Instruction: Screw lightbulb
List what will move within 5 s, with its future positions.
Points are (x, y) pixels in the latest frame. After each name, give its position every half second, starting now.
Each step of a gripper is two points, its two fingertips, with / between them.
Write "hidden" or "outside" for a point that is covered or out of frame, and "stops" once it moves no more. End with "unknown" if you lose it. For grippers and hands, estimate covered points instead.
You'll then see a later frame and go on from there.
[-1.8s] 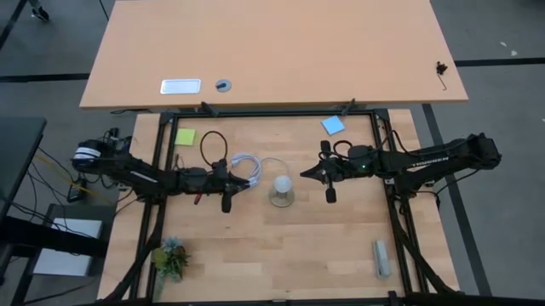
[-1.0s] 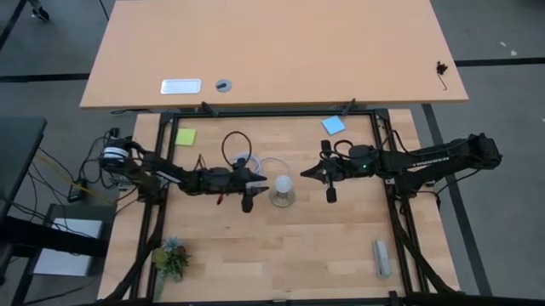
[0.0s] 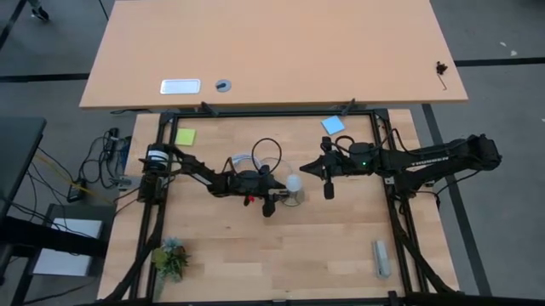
white light bulb: (293, 183) (293, 182) (293, 182) (293, 183) (295, 179) (296, 177) (296, 175) (297, 174) (298, 173) (299, 171) (301, 167)
round metal lamp base: (292, 195) (292, 194) (292, 194) (290, 193) (293, 191) (294, 189) (295, 187) (295, 186) (295, 185) (296, 183) (299, 179)
robot's left gripper: (287, 187)/(289, 196) (287, 187)/(289, 195) (287, 186)/(289, 194) (289, 186)/(290, 195) (289, 187)/(290, 195) (284, 176)/(288, 184) (286, 176)/(290, 184) (290, 178)/(293, 187) stops
robot's right gripper: (300, 168)/(300, 168) (308, 178)/(308, 178) (300, 191)/(300, 191) (293, 196)/(293, 196) (296, 194)/(296, 194) (300, 189)/(300, 189) (301, 187)/(301, 187) (301, 184)/(301, 184) (300, 183)/(300, 183) (297, 184)/(297, 184) (304, 179)/(305, 179)

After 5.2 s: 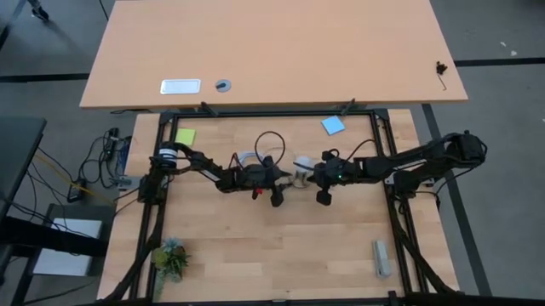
white light bulb: (302, 166) (300, 165) (297, 164) (296, 163) (292, 165) (291, 168) (285, 167) stops
round metal lamp base: (300, 178) (297, 177) (294, 176) (293, 176) (289, 178) (286, 179) (276, 177) stops
robot's left gripper: (292, 174)/(294, 183) (290, 168)/(294, 176) (290, 164)/(296, 177) (289, 164)/(295, 177) (290, 165)/(294, 176) (289, 171)/(291, 179) (277, 166)/(278, 175) stops
robot's right gripper: (307, 179)/(307, 179) (304, 175)/(304, 175) (299, 177)/(299, 177) (300, 171)/(300, 170) (296, 173)/(296, 173) (301, 170)/(301, 169) (304, 169)/(305, 162) (291, 177)/(293, 159) (284, 173)/(288, 154) (285, 172)/(287, 155) (289, 172)/(285, 154)

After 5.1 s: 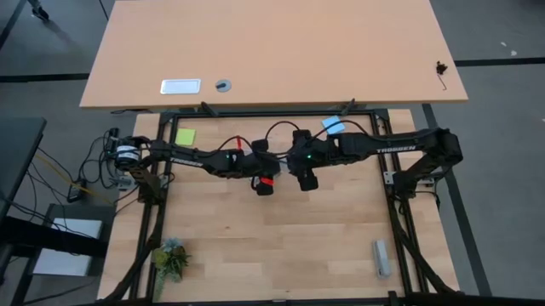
robot's right gripper: (289, 172)/(287, 153) (285, 174)/(292, 158) (282, 171)/(288, 157) (287, 175)/(283, 158) (284, 170)/(291, 153) (281, 175)/(287, 157) (282, 175)/(282, 159) (291, 172)/(284, 153) (299, 180)/(297, 160) (298, 181)/(298, 163) (291, 175)/(294, 160)

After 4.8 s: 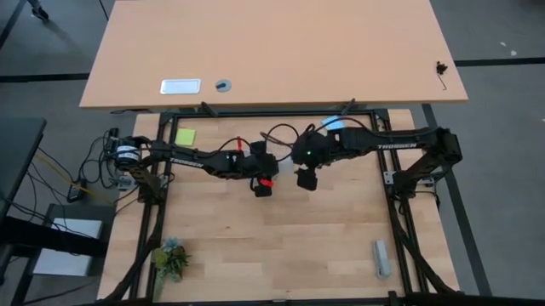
robot's right gripper: (295, 174)/(298, 159) (285, 174)/(290, 157) (284, 172)/(289, 152) (284, 171)/(290, 152) (283, 171)/(288, 152) (287, 171)/(286, 155) (290, 171)/(287, 151) (285, 171)/(292, 153) (283, 172)/(290, 155) (289, 173)/(284, 155) (289, 175)/(293, 155)

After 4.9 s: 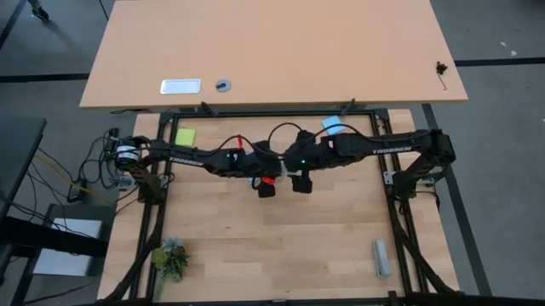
robot's right gripper: (288, 175)/(290, 154) (283, 172)/(291, 156) (290, 174)/(285, 157) (297, 177)/(294, 156) (306, 176)/(307, 159) (296, 185)/(297, 169) (301, 181)/(303, 168) (298, 173)/(301, 161) (297, 171)/(299, 156) (290, 175)/(293, 157) (285, 175)/(288, 158)

